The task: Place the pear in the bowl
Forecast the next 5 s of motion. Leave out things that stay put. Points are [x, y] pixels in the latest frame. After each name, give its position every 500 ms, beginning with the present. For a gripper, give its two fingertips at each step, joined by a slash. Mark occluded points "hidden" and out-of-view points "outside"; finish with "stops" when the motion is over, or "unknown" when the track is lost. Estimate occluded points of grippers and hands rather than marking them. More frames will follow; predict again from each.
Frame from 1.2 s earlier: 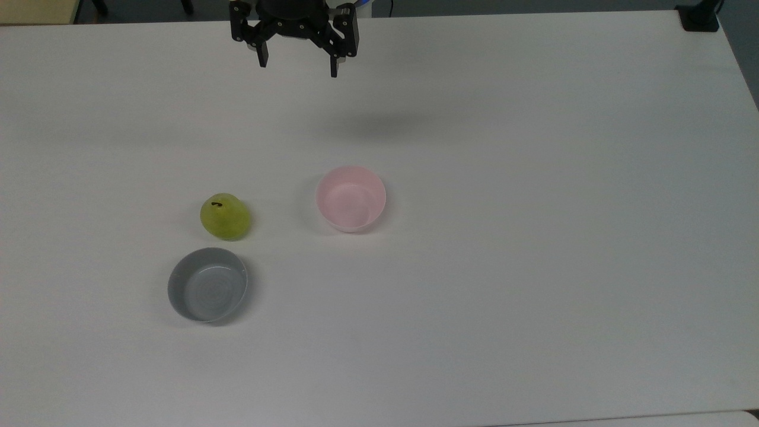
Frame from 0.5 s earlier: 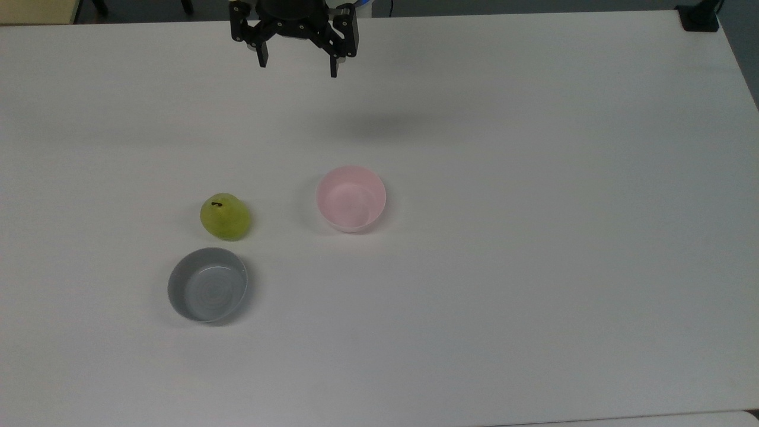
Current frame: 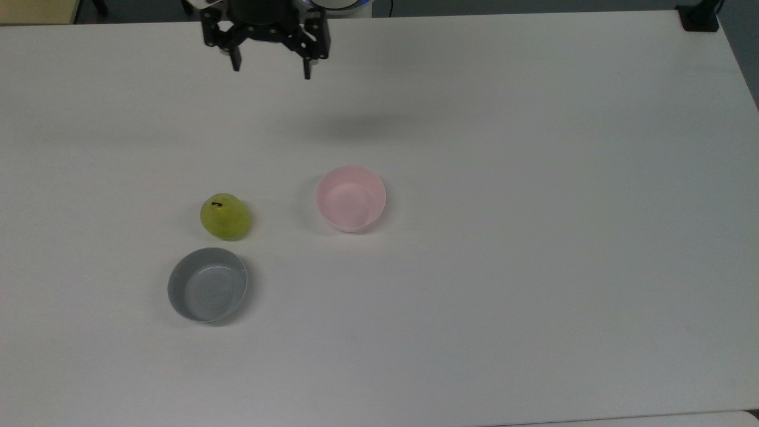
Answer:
green pear: [225, 217] [225, 217] [225, 217] [225, 217] [224, 220] [217, 209] [241, 167] [327, 138] [345, 162] [352, 190] [352, 198]
gripper: [240, 67]/[305, 73] [182, 105]/[245, 109] [183, 172]/[241, 175] [197, 208]/[250, 210] [201, 220]/[249, 222] [193, 216]/[241, 218] [199, 161]/[252, 162] [304, 136]/[355, 135] [327, 166]/[374, 164] [330, 190]/[375, 187] [329, 193]/[376, 190]

